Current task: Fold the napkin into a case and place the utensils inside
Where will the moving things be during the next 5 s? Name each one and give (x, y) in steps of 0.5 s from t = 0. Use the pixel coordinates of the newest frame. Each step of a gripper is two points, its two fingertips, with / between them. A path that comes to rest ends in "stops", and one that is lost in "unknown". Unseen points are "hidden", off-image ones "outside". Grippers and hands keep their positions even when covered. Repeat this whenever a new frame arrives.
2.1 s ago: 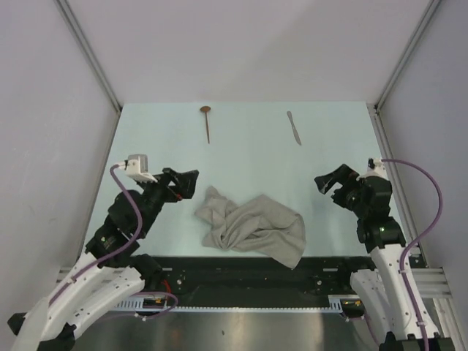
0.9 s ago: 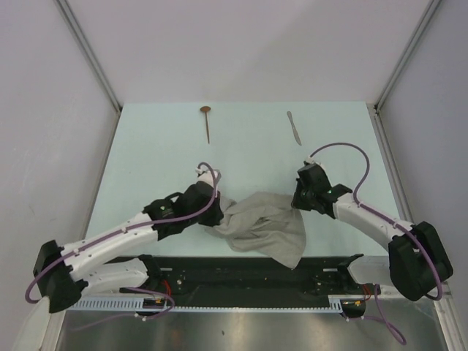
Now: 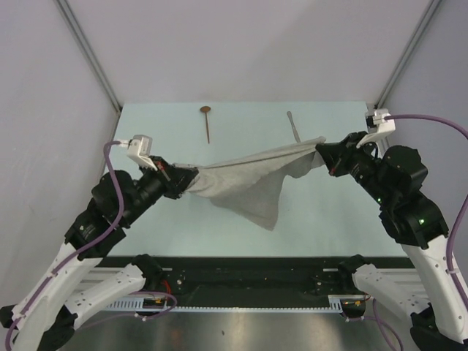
grey cloth napkin: (252, 179) (252, 169) (248, 178) (248, 179) (247, 179) (246, 177) (244, 161) (247, 180) (247, 166) (246, 124) (241, 144)
robot's left gripper: (197, 168)/(197, 168) (186, 145)/(200, 136) (174, 191)/(196, 184) (174, 218)/(192, 212) (183, 211)/(189, 208) (190, 204)/(190, 204) (181, 140)/(181, 140) (97, 125)/(97, 125) (143, 107)/(143, 107) (156, 69)/(156, 69) (163, 156)/(163, 156)
robot's right gripper: (319, 144)/(319, 144) (284, 92)/(296, 94) (294, 176)/(316, 179) (294, 212)/(309, 217) (290, 218)/(304, 225) (298, 223)/(298, 223) (312, 146)/(312, 146) (401, 149)/(401, 149) (352, 114)/(352, 114) (339, 77)/(339, 77) (320, 164)/(320, 164)

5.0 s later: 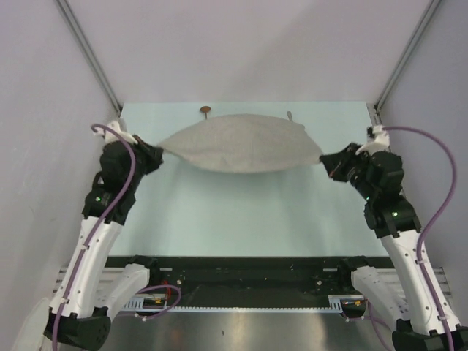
grey cloth napkin: (241, 143) (245, 183) (245, 186) stops
robot's left gripper: (161, 148)/(161, 148) (168, 223)/(168, 223) (170, 229)/(170, 229) (156, 238)/(171, 221) (179, 205)/(183, 202) (189, 207)/(192, 204) (180, 200)/(192, 192) (166, 228)/(176, 219) (166, 234)/(179, 223) (166, 235)/(178, 225) (171, 230)/(182, 221)
robot's right gripper: (322, 156)/(322, 156) (311, 230)/(311, 230) (315, 229)/(315, 229) (304, 239)/(313, 246) (297, 209)/(308, 215) (289, 194)/(297, 198) (297, 189)/(313, 196) (315, 227)/(319, 229) (306, 227)/(306, 227) (312, 245)/(312, 245) (310, 219)/(311, 220)

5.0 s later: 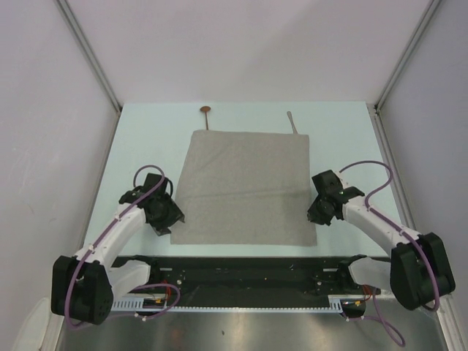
robot's left gripper: (170, 231)/(182, 222) (172, 229)/(184, 219) (184, 201)/(196, 193) (197, 174)/(206, 168) (197, 176)/(206, 170) (182, 189)/(195, 181) (161, 239)/(173, 230) (165, 247)/(173, 240) (175, 242)/(175, 242) (175, 242)/(175, 242) (175, 232)/(175, 232)
robot's right gripper: (310, 219)/(311, 219) (313, 233)/(314, 233) (313, 193)/(322, 200) (300, 164)/(305, 166) (299, 157)/(304, 159) (298, 160)/(311, 163) (308, 200)/(326, 209) (310, 228)/(325, 238) (310, 236)/(325, 248) (309, 238)/(318, 246) (309, 234)/(309, 234)

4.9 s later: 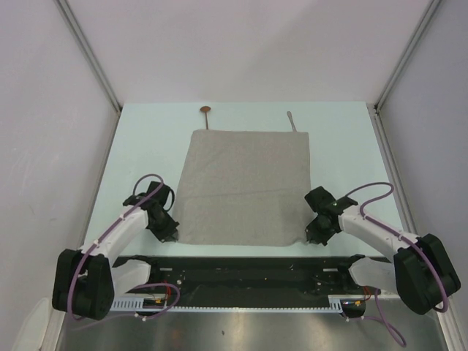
grey cloth napkin: (245, 189) (246, 170) (243, 182) (238, 196) (245, 191) (250, 192) (251, 203) (251, 207) stops
robot's left gripper: (175, 239)/(175, 239) (176, 184)/(176, 184) (122, 139)/(122, 139) (155, 109)/(155, 109) (181, 126)/(181, 126) (182, 155)/(182, 155) (182, 211)/(182, 211) (181, 228)/(181, 228) (181, 235)/(181, 235) stops
robot's right gripper: (310, 241)/(310, 241) (309, 175)/(309, 175) (368, 171)/(368, 171) (332, 129)/(332, 129) (312, 126)/(312, 126) (309, 148)/(309, 148) (316, 203)/(316, 203) (320, 219)/(320, 219) (321, 229)/(321, 229) (321, 233)/(321, 233) (320, 235)/(320, 235)

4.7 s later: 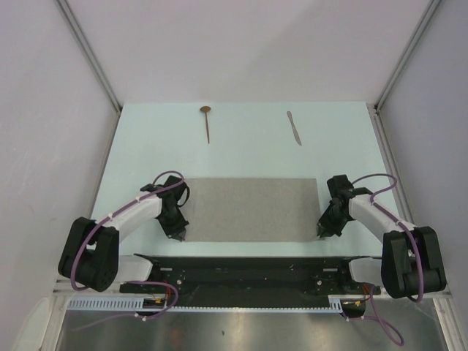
robot's left gripper: (181, 239)/(181, 239) (181, 239)/(181, 239) (174, 241)/(189, 233) (195, 220)/(196, 220) (199, 232)/(200, 232) (211, 200)/(212, 199) (226, 183)/(226, 183) (215, 183)/(215, 183) (205, 179)/(205, 179) (195, 181)/(195, 181) (192, 180)/(193, 180)
robot's right gripper: (320, 235)/(320, 235) (320, 235)/(320, 235) (319, 221)/(334, 232) (318, 222)/(319, 222) (324, 236)/(324, 236) (297, 193)/(308, 201) (268, 181)/(269, 182) (280, 174)/(282, 176) (238, 174)/(241, 175) (234, 176)/(237, 178) (256, 164)/(259, 166)

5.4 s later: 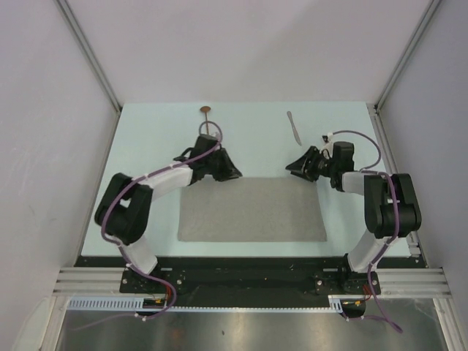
grey cloth napkin: (251, 210) (251, 210) (251, 210) (251, 210) (251, 210) (250, 209) (248, 208) (246, 208) (238, 208) (235, 208) (234, 208)
robot's left gripper: (238, 175)/(240, 174) (256, 190)/(258, 190) (240, 193)/(246, 193) (221, 194)/(236, 193) (210, 191)/(224, 189) (206, 197)/(219, 194) (230, 209)/(242, 205) (195, 187)/(207, 181) (189, 202)/(201, 196) (191, 216)/(199, 211) (192, 219)/(200, 215)
robot's right gripper: (287, 167)/(291, 171) (294, 173)/(297, 177) (305, 155)/(314, 164) (305, 206)/(326, 211) (307, 206)/(321, 208) (309, 203)/(310, 203) (329, 195)/(329, 195) (264, 192)/(264, 192) (223, 200)/(223, 200) (215, 201)/(215, 201) (212, 201)/(212, 201)

